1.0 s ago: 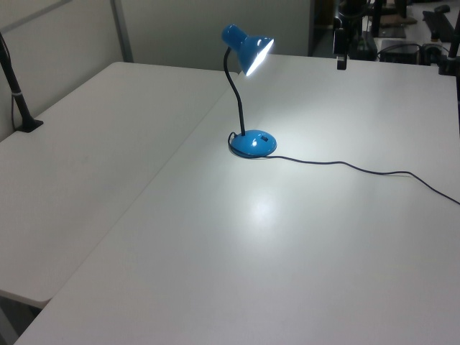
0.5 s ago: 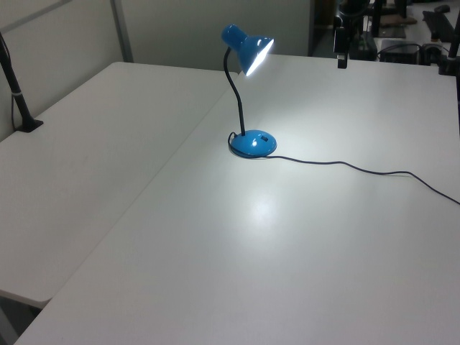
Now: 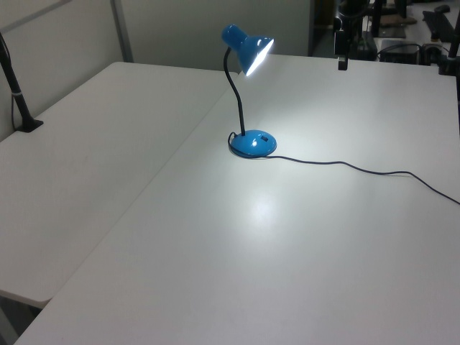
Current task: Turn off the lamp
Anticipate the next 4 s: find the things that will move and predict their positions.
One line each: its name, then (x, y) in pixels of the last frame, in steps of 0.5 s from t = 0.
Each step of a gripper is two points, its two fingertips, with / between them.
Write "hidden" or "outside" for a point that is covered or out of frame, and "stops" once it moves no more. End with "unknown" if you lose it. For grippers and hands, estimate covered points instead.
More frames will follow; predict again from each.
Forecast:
gripper: (352, 58)/(343, 69) (343, 73)/(342, 73) (308, 96)/(308, 96) (283, 118)/(283, 118) (272, 130)/(272, 130) (268, 138)/(268, 139) (268, 140)/(268, 140) stops

